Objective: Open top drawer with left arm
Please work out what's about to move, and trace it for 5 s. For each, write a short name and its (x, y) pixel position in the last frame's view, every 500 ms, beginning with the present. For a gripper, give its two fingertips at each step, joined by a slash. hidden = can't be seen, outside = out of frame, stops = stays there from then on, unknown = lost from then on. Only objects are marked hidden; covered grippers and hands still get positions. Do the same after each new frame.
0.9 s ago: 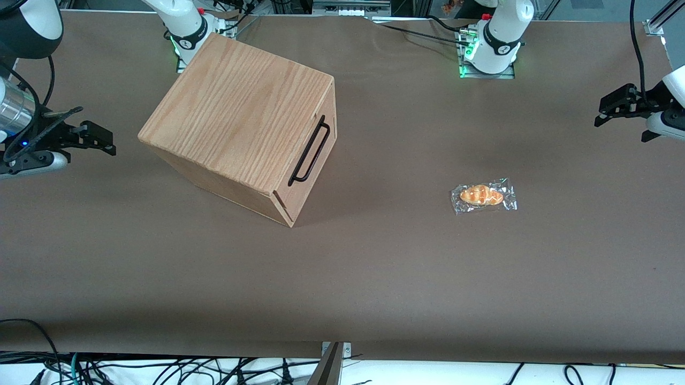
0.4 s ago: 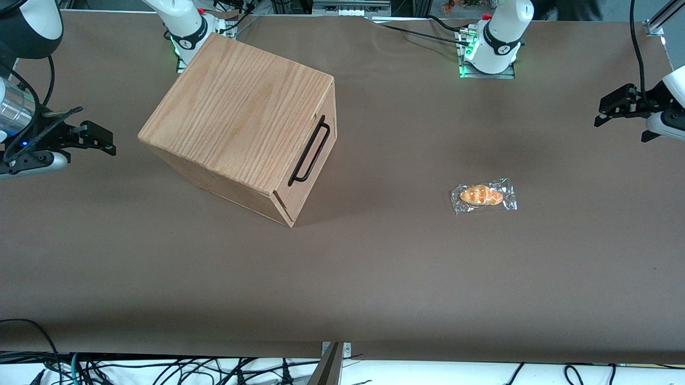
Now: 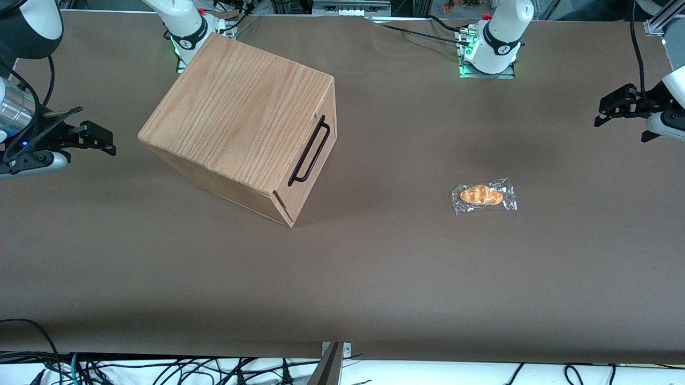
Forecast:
wooden top drawer with black handle: (258, 129) (258, 129) (258, 129) (258, 129) (258, 129) (258, 129) (258, 129) (258, 129) (267, 134) (290, 143) (301, 148)
gripper: (597, 123)/(642, 136) (597, 124)/(641, 137) (597, 124)/(641, 137) (577, 134)/(615, 148) (455, 149)/(485, 166) (355, 146)/(385, 164) (316, 141)/(345, 156) (318, 144)/(346, 159) (324, 153)/(353, 166) (348, 175)/(377, 186) (353, 179)/(382, 190)

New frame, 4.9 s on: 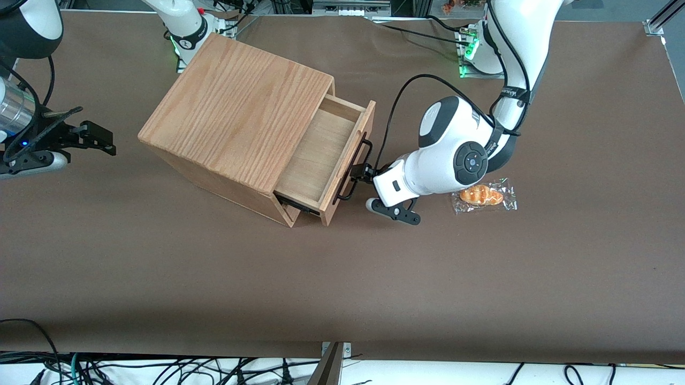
wooden top drawer with black handle: (301, 148) (302, 149) (304, 149) (315, 154) (320, 157) stops
gripper: (353, 179)/(382, 190) (354, 179)/(383, 191) (356, 179)/(385, 191) (373, 189)/(402, 200) (370, 185)/(399, 194) (374, 180)/(405, 189) (445, 204)/(477, 206) (518, 208)/(553, 212) (580, 172)/(620, 180) (582, 120)/(627, 130) (570, 122)/(614, 133)

